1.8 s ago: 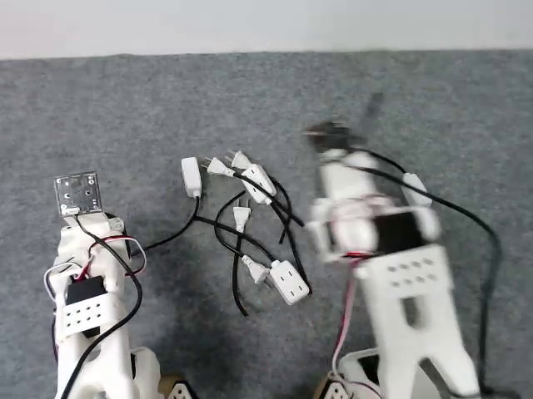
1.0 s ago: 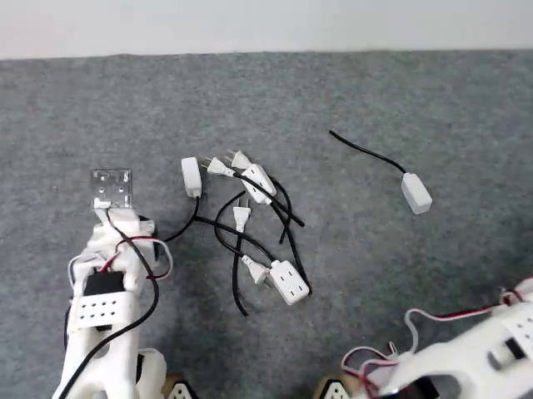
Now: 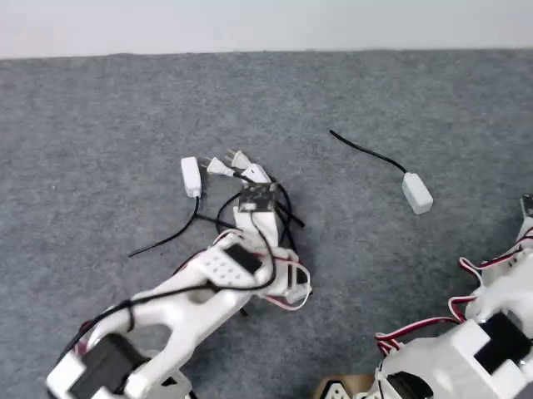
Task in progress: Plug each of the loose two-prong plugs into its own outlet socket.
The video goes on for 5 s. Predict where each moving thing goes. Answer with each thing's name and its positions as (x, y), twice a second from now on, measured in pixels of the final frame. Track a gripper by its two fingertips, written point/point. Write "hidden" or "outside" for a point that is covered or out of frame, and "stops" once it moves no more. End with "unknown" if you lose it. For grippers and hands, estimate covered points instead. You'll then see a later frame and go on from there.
white outlet socket with black cord: (268, 261) (272, 261) (271, 257) (277, 250) (275, 251) (273, 249) (267, 252) (262, 255) (256, 258) (253, 259) (252, 260)
white plug with curved black cord: (238, 243) (238, 243) (238, 241) (241, 238) (237, 238) (233, 238) (231, 237) (229, 237) (227, 237) (224, 236) (222, 236)
white outlet socket with black cord: hidden hidden (513, 279) (493, 274) (492, 278) stops
left gripper: (266, 268)/(300, 274) (278, 273)/(310, 281) (277, 268)/(305, 274) (281, 263)/(306, 269) (280, 263)/(306, 270) (277, 265)/(305, 273) (266, 270)/(294, 277) (256, 275)/(283, 281) (245, 279)/(272, 285) (243, 278)/(273, 284) (225, 270)/(259, 274)
right gripper: (500, 291)/(516, 299) (498, 291)/(515, 299) (495, 284)/(510, 293) (475, 277)/(490, 287) (493, 283)/(511, 294) (498, 283)/(518, 294) (491, 280)/(511, 291) (484, 277)/(504, 288) (476, 274)/(496, 285) (462, 255)/(483, 264) (429, 230)/(451, 236)

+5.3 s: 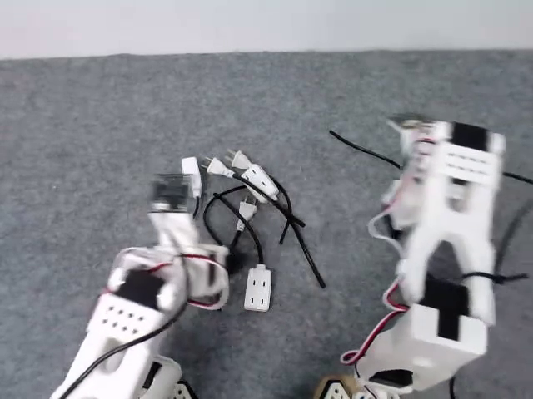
white plug with curved black cord: (222, 236) (222, 236) (222, 236) (222, 236) (222, 236) (222, 234) hidden hidden hidden (224, 225) hidden
left gripper: (200, 259)/(238, 261) (127, 254)/(158, 240) (103, 252)/(130, 233) (98, 251)/(125, 232) (98, 251)/(125, 232) (98, 251)/(125, 232) (100, 251)/(127, 232) (101, 250)/(128, 232) (111, 250)/(138, 238) (144, 249)/(168, 251) (160, 265)/(182, 275)
right gripper: (393, 209)/(416, 211) (268, 207)/(290, 196) (227, 246)/(249, 229) (218, 266)/(240, 249) (218, 266)/(238, 251) (220, 263)/(235, 252) (220, 262)/(235, 251) (221, 261)/(235, 250) (233, 256)/(247, 245) (236, 257)/(250, 246) (230, 259)/(244, 249)

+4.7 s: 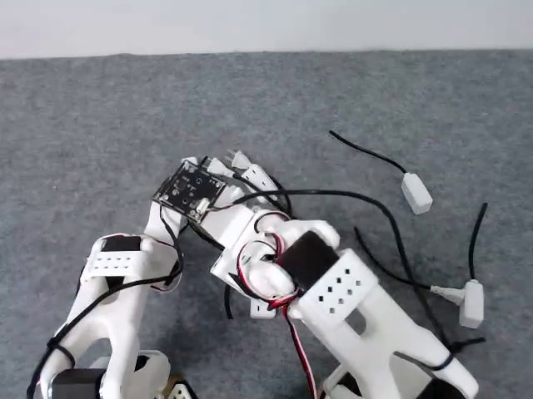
white plug with curved black cord: (215, 223) hidden (287, 212) (319, 245) (336, 253) (348, 253) (355, 253) stops
left gripper: (160, 249)/(182, 256) (161, 276)/(182, 288) (156, 284)/(176, 297) stops
right gripper: (230, 261)/(244, 250) (231, 258)/(245, 247) (261, 257)/(275, 247) (315, 276)/(330, 267) (338, 262)/(356, 255) (350, 237)/(373, 234) (353, 242)/(378, 238) (352, 279)/(374, 272) (362, 293)/(383, 286) (353, 281)/(374, 273) (347, 275)/(368, 267)

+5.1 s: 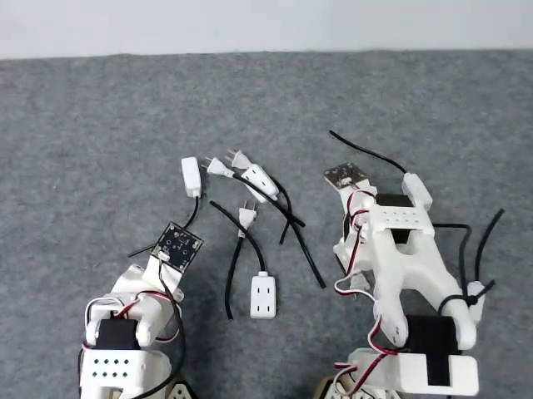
white plug with curved black cord: (356, 254) (356, 254) (356, 254) (356, 254) (355, 255) (354, 255) (353, 255) hidden (218, 214) (240, 221) (262, 227)
left gripper: (153, 283)/(173, 295) (153, 283)/(173, 295) (153, 283)/(173, 296) (153, 283)/(173, 296) (153, 283)/(173, 296) (153, 283)/(173, 295) (153, 277)/(174, 288) (163, 264)/(183, 276) (169, 260)/(188, 274) (164, 263)/(184, 277) (159, 267)/(179, 279)
right gripper: (346, 275)/(368, 267) (348, 275)/(368, 267) (351, 278)/(367, 270) (350, 278)/(367, 270) (354, 283)/(370, 276) (354, 283)/(370, 276) (344, 281)/(360, 273) (295, 272)/(310, 262) (240, 268)/(252, 257) (247, 270)/(260, 259) (254, 272)/(267, 262)

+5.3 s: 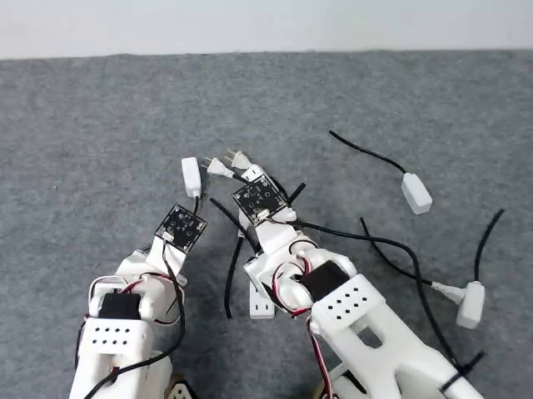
white plug with curved black cord: (275, 231) (281, 239) (277, 246) (275, 253) (281, 264) (279, 267) (278, 264) (307, 261) (382, 260) (457, 258) hidden
right gripper: (258, 273)/(272, 263) (263, 281)/(277, 271) (259, 286)/(273, 276) (258, 291)/(271, 281) (262, 297)/(276, 287) (262, 302)/(275, 291) (258, 302)/(272, 292) (286, 301)/(299, 294) (359, 298)/(372, 299) (433, 294)/(445, 303) (486, 309)/(497, 323)

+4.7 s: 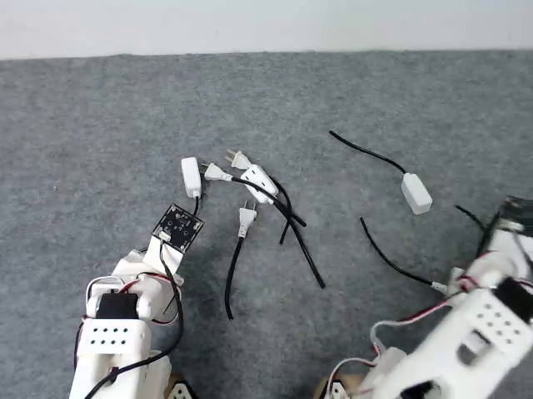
white outlet socket with black cord: (395, 175) (395, 175) (395, 175) (395, 175) (395, 175) (366, 175) (337, 175) (308, 175) (261, 259) (254, 279) (247, 295)
left gripper: (155, 268)/(175, 281) (155, 268)/(175, 281) (153, 268)/(175, 278) (155, 264)/(179, 271) (160, 258)/(187, 263) (154, 255)/(181, 259) (149, 253)/(175, 255) (143, 251)/(169, 251) (136, 274)/(163, 273) (138, 276)/(166, 275) (140, 277)/(168, 277)
right gripper: (462, 293)/(474, 305) (502, 320)/(513, 334) (500, 298)/(513, 315) (457, 242)/(476, 252) (407, 185)/(433, 183) (376, 183)/(399, 181) (344, 181)/(365, 178) (312, 180)/(331, 176) (259, 261)/(277, 251) (246, 283)/(263, 271) (236, 300)/(252, 288)

